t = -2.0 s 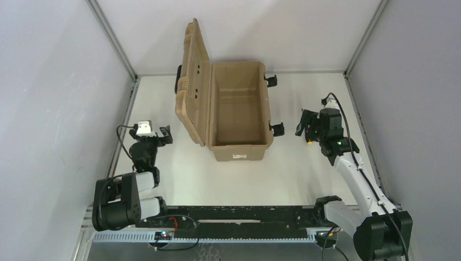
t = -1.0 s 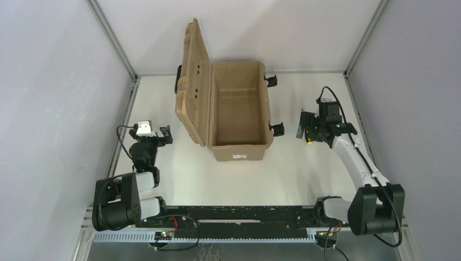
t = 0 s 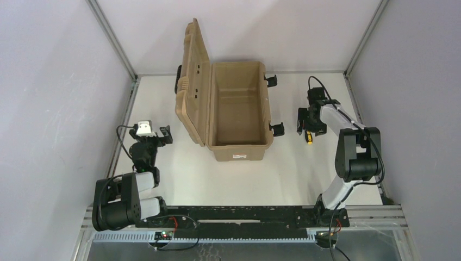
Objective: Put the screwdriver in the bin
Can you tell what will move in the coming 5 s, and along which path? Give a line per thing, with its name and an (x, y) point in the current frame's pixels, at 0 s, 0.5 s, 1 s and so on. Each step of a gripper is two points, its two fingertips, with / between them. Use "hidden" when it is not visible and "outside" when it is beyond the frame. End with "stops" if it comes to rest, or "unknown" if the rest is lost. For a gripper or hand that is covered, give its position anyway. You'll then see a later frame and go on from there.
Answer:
yellow and black screwdriver: (306, 126) (306, 126) (306, 126) (306, 126) (306, 124) (304, 114) (302, 92) (298, 70) (278, 66) (256, 70) (245, 80)
right gripper: (299, 133)/(319, 135) (302, 135)/(316, 136) (302, 135)/(314, 136) (303, 135)/(311, 135) (303, 133)/(311, 133) (301, 123)/(310, 123) (299, 103)/(308, 103) (293, 83)/(303, 83) (275, 82)/(285, 82) (253, 87)/(262, 87) (241, 94)/(250, 94)

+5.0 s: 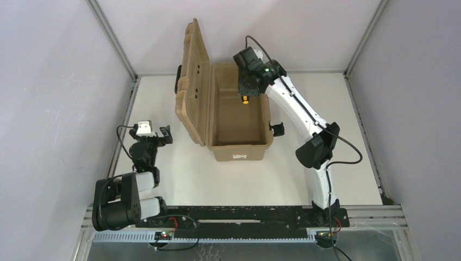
yellow and black screwdriver: (244, 81) (241, 94) (239, 104) (238, 110) (238, 113) stops
right gripper: (241, 94)/(249, 94) (237, 106)/(246, 106) (236, 115)/(244, 115) (235, 120)/(243, 120) (235, 122)/(243, 122) (235, 124)/(243, 124) (234, 124)/(244, 124) (231, 122)/(246, 122) (227, 117)/(249, 118) (226, 108)/(251, 109) (233, 87)/(261, 88)

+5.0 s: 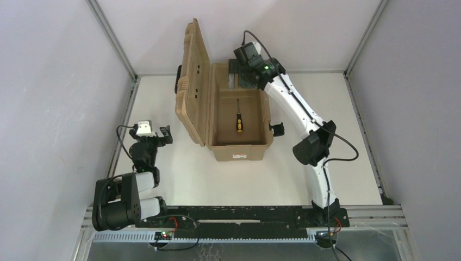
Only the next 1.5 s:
right gripper: (231, 87)/(259, 89) (271, 81)/(302, 84) (289, 96)/(319, 99) (292, 125)/(317, 128)

